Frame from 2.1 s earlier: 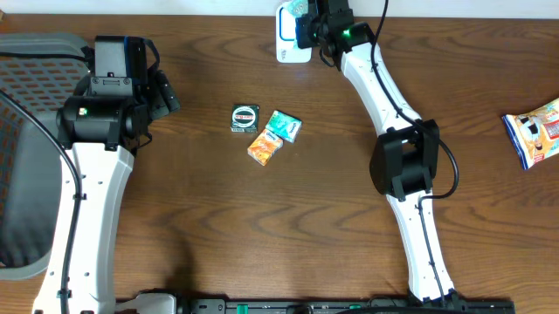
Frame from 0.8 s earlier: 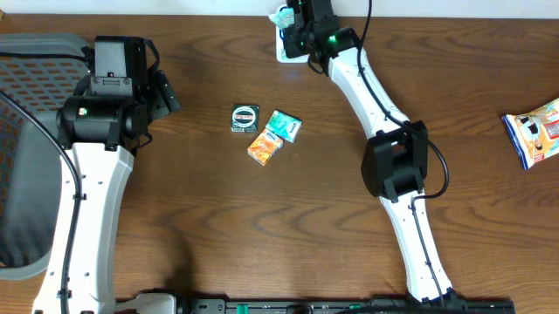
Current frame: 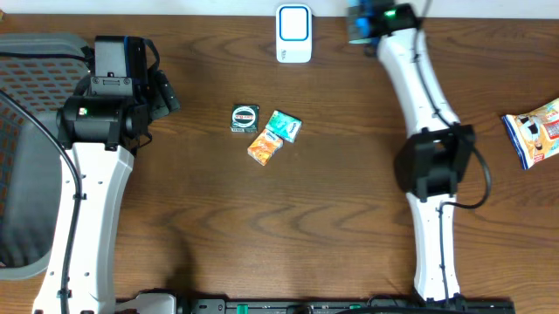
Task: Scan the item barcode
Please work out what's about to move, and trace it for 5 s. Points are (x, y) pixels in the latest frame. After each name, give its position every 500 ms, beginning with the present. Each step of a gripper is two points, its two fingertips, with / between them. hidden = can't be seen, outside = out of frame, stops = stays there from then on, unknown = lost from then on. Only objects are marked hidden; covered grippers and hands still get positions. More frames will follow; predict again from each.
mint green wrapped packet: (357, 24) (480, 68) (491, 96) (493, 92) stops
teal tissue pack: (284, 126) (284, 126) (284, 126) (284, 126) (284, 126) (284, 126) (284, 126) (283, 126) (281, 126) (293, 107) (324, 73)
robot's right gripper: (372, 21)/(375, 21) (488, 61)/(490, 61) (474, 94)/(511, 111) (462, 24)/(498, 39) (336, 49)/(361, 47) (282, 103)/(303, 93) (282, 120)/(298, 109) (281, 126)/(293, 116) (286, 124)/(286, 124) (298, 102)/(298, 102) (330, 69)/(330, 69)

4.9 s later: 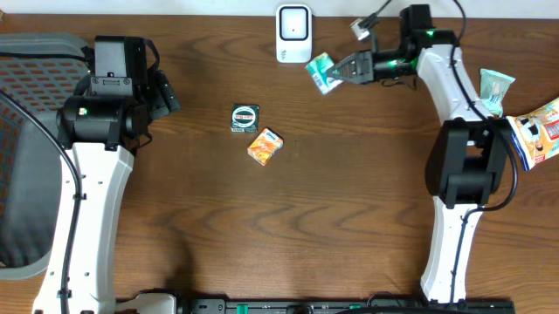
teal tissue pack: (324, 73) (322, 70) (319, 68) (317, 65) (317, 65) (317, 65) (318, 72) (321, 87) hidden hidden hidden
robot's right gripper: (328, 72)/(328, 72) (331, 62)/(331, 62) (330, 63)/(330, 63) (321, 66)/(321, 66) (321, 66)/(321, 66) (321, 65)/(321, 65) (321, 69)/(321, 69) (330, 91)/(330, 91) (317, 42)/(317, 42) (301, 0)/(301, 0) (298, 13)/(298, 13)

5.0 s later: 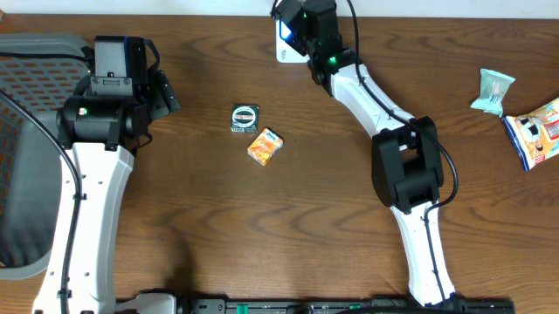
robot's right gripper: (298, 13)/(298, 13) (314, 1)/(314, 1) (414, 6)/(414, 6) (476, 50)/(497, 53) (449, 50)/(470, 55) (343, 58)/(360, 58) (268, 96)/(277, 90) (250, 123)/(253, 120) (255, 130)/(255, 130) (261, 135)/(261, 135) (282, 132)/(282, 132)

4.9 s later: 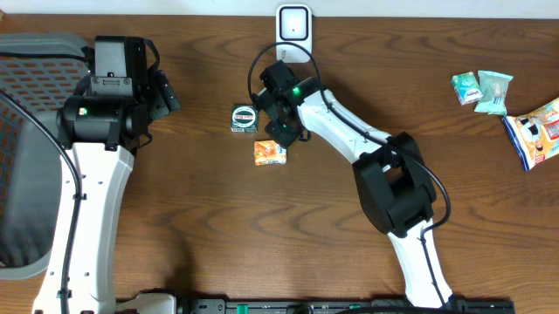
orange tissue pack: (270, 153) (270, 153) (270, 153) (270, 153) (269, 156) (267, 160) (267, 160) (267, 160) (267, 161) (266, 162) (280, 126)
robot's right gripper: (283, 134)/(283, 134) (272, 122)/(272, 122) (270, 137)/(270, 137) (269, 128)/(269, 128) (277, 147)/(277, 147) (278, 152)/(278, 152) (269, 150)/(278, 142) (267, 162)/(277, 151) (267, 166)/(276, 155) (272, 164)/(272, 164) (278, 135)/(278, 135)

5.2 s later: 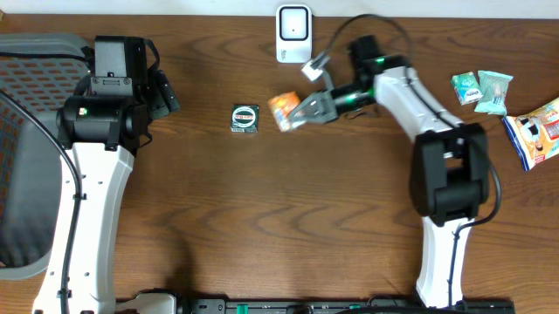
orange tissue pack: (286, 112) (332, 80) (355, 73) (337, 78) (310, 86) (311, 86) (310, 94) hidden hidden hidden hidden
robot's right gripper: (294, 113)/(294, 113) (334, 86)/(334, 86) (355, 79)/(355, 79) (334, 84)/(334, 84) (313, 91)/(313, 91) (313, 91)/(313, 91) (317, 107)/(317, 107) (329, 51)/(329, 51) (322, 15)/(322, 15) (309, 5)/(309, 5) (314, 13)/(314, 13)

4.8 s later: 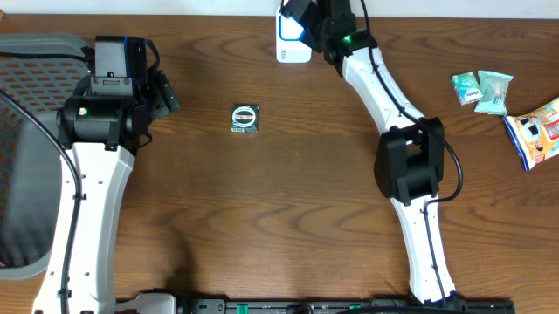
orange tissue pack: hidden hidden hidden hidden (439, 14) hidden hidden (486, 79) stops
robot's right gripper: (308, 17)/(308, 17) (315, 7)/(315, 7) (297, 15)/(297, 15) (318, 10)/(318, 10) (451, 31)/(451, 31) (491, 78)/(509, 79) (456, 67)/(496, 69) (363, 11)/outside (256, 53)/(285, 30) (236, 86)/(273, 77) (232, 117)/(265, 108)

